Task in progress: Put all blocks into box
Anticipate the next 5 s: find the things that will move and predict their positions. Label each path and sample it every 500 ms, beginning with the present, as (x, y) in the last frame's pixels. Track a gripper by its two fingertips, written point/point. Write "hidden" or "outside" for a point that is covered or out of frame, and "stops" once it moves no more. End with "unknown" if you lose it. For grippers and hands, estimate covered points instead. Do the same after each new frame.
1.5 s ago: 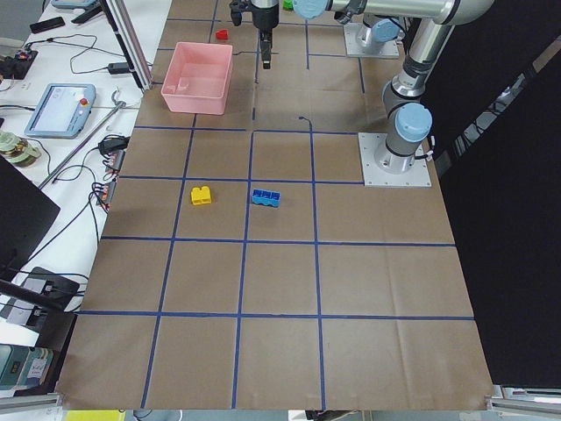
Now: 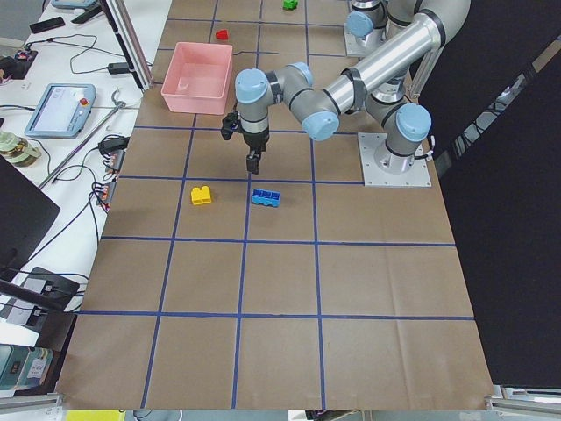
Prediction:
blue block: (266, 198) (266, 198) (263, 192) (260, 185) (251, 167) (227, 117) (208, 80) (206, 86) (206, 89) (206, 89) hidden
robot's left gripper: (256, 174)/(262, 153) (258, 200)/(265, 179) (261, 206)/(268, 185) (261, 202)/(265, 191) (244, 170)/(248, 163) (217, 109)/(222, 103) (200, 75)/(207, 71) (198, 76)/(207, 71) (188, 88)/(204, 77) (187, 135)/(200, 118) (191, 168)/(199, 149)
robot's right gripper: outside outside outside outside (298, 2)/outside (297, 5)/outside (297, 8)/(286, 2) (295, 8)/(287, 4) (290, 2)/outside outside outside

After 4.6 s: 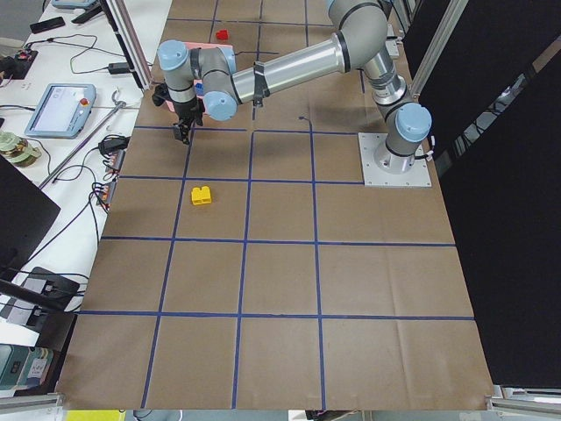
yellow block: (201, 196) (201, 196) (201, 196) (201, 196) (200, 194) (198, 191) (195, 176) (190, 120) (200, 85) (192, 90) (186, 96)
green block: hidden hidden hidden (202, 39) (202, 49) (202, 66) (202, 78) (202, 78) hidden hidden (202, 78)
robot's left gripper: (187, 142)/(200, 125) (192, 171)/(199, 152) (197, 188)/(199, 168) (201, 202)/(202, 182) (202, 205)/(203, 185) (203, 205)/(204, 189) (196, 191)/(198, 178) (186, 129)/(193, 118) (194, 88)/(203, 79) (196, 83)/(209, 72) (206, 75)/(220, 63)
robot's right gripper: outside outside outside (205, 29)/(205, 21) (201, 62)/(203, 54) (198, 55)/(201, 44) (201, 29)/(205, 18) (204, 10)/outside (206, 15)/(207, 5) (212, 30)/(211, 20) (219, 40)/(219, 29)

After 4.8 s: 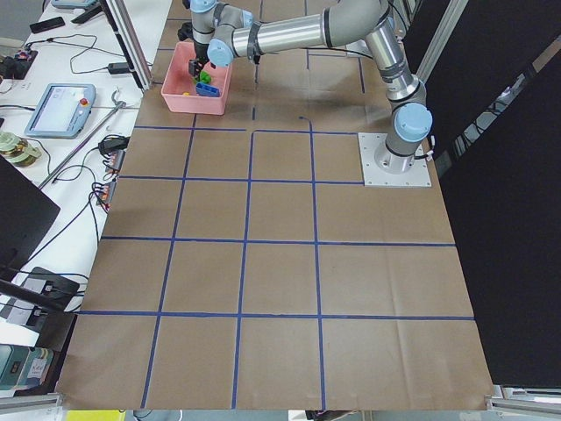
red block: hidden hidden hidden (208, 13) (207, 25) (205, 38) (204, 50) (205, 61) (208, 67) stops
robot's left gripper: (199, 80)/(214, 68) (213, 69)/(227, 57) (227, 54)/(240, 40) (239, 46)/(249, 31) (258, 50)/(265, 34) (271, 58)/(276, 41) stops
robot's right gripper: (215, 36)/(214, 25) (223, 41)/(222, 32) (222, 38)/(221, 34) (210, 20)/(210, 16) (203, 12)/(204, 7) (202, 35)/(204, 31) (203, 53)/(206, 49) (200, 55)/(206, 44) (202, 55)/(205, 43) (202, 39)/(205, 27) (218, 6)/outside

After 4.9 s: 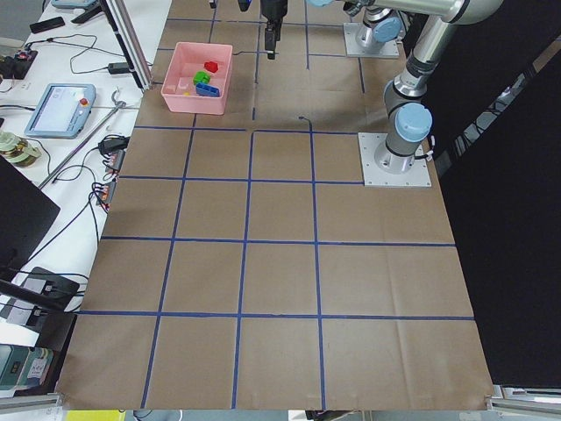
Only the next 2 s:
robot's right gripper: (214, 10)/outside outside outside stops

